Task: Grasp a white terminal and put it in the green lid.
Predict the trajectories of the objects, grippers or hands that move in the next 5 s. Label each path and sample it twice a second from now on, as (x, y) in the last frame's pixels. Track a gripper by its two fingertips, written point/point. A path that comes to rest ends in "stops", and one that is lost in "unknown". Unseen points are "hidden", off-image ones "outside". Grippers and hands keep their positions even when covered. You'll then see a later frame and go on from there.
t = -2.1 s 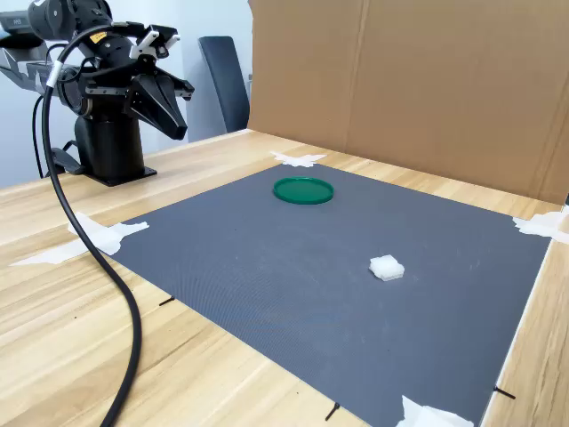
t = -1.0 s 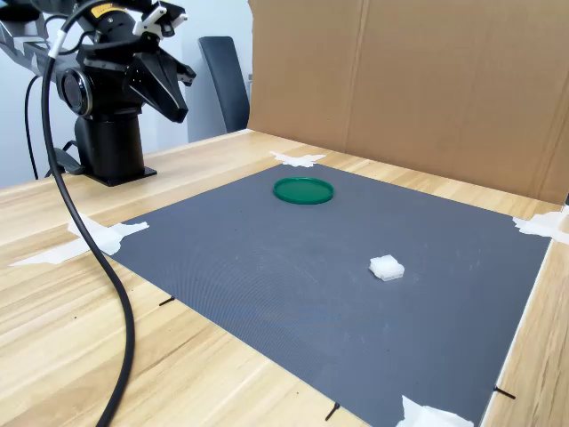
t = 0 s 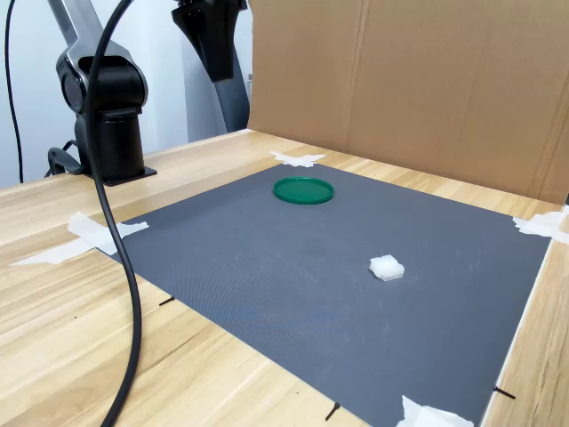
black robot gripper: (221, 79)/(224, 77) (282, 42)/(285, 40) (339, 12)/(341, 9) (378, 8)/(381, 5) (418, 3)/(420, 2) (437, 12)/(436, 10) (422, 67)/(419, 64) (406, 112)/(393, 104) (399, 134)/(368, 117) (409, 166)/(380, 144) (405, 205)/(359, 178)

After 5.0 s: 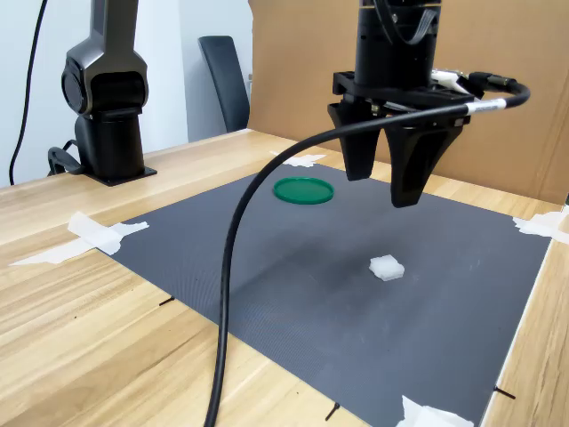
white terminal block: (387, 268) (387, 268) (387, 268) (387, 268) (384, 266) (381, 264) hidden hidden hidden (310, 132) (283, 172)
black robot gripper: (405, 205)/(359, 178) (398, 241)/(356, 210) (396, 265)/(355, 233) (405, 279)/(362, 247) (398, 280)/(365, 254) (389, 278)/(367, 260) (369, 231)/(352, 217) (346, 173)/(333, 163) (325, 128)/(314, 122) (318, 130)/(301, 125) (312, 129)/(291, 123)

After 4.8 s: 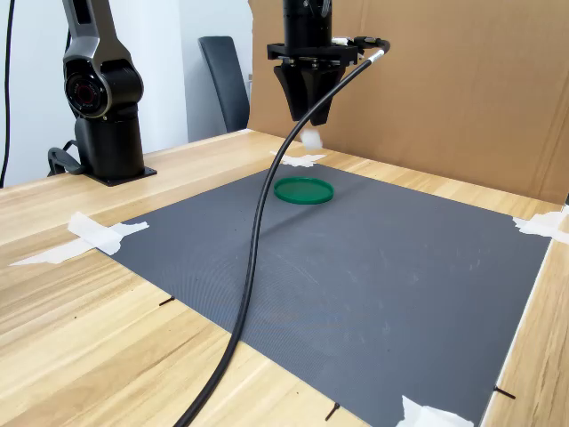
white terminal block: (311, 139) (240, 222) stops
black robot gripper: (319, 124)/(300, 119) (302, 137)/(279, 130) (307, 122)/(284, 119) (269, 127)/(249, 119) (238, 177)/(220, 166) (238, 202)/(220, 188) (253, 211)/(226, 198) (254, 215)/(219, 204) (255, 227)/(219, 217) (256, 229)/(219, 221) (257, 230)/(220, 223)

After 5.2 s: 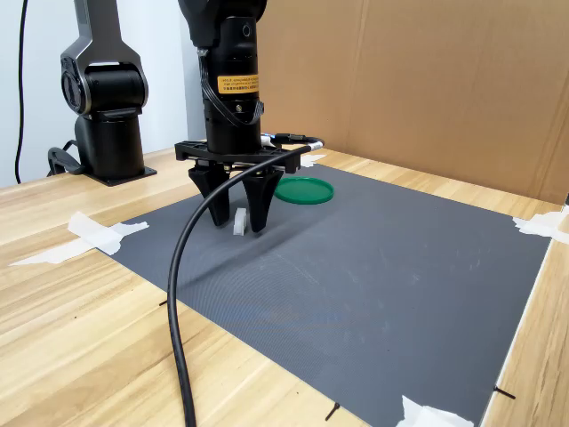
white terminal block: (240, 222) (237, 222) (260, 166) (284, 143) (294, 151) (299, 165) (298, 178) stops
black robot gripper: (258, 230)/(221, 223) (245, 229)/(230, 226) (269, 172)/(256, 170) (291, 147)/(279, 145) (300, 155)/(288, 152) (304, 169)/(293, 165) (305, 182)/(291, 177) (319, 173)/(298, 166) (324, 116)/(319, 115) (259, 67)/(264, 59) (198, 71)/(203, 61)

